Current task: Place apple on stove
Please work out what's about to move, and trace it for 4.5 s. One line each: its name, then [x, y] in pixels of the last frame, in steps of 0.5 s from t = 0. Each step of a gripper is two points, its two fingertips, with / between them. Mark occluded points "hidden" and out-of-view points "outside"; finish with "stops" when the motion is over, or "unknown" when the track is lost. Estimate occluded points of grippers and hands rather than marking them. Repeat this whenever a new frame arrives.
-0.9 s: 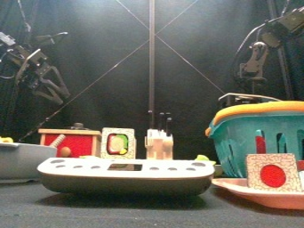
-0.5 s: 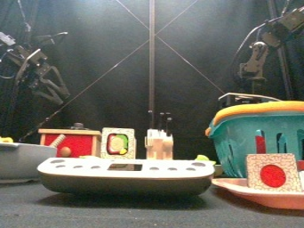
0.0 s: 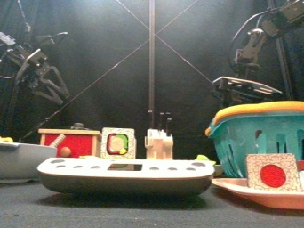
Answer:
red apple: [244, 135] [231, 115] [214, 96] [189, 84] [177, 92] [171, 117] [167, 131] [162, 141] stops
right gripper: [229, 132]/[256, 137] [216, 111]/[241, 117] [200, 94]/[223, 101] [174, 81]/[198, 92] [160, 86]/[187, 102] [153, 112]/[183, 125] [149, 125]/[182, 136] [145, 131]/[183, 142] [147, 126]/[184, 136] [149, 127]/[184, 137]

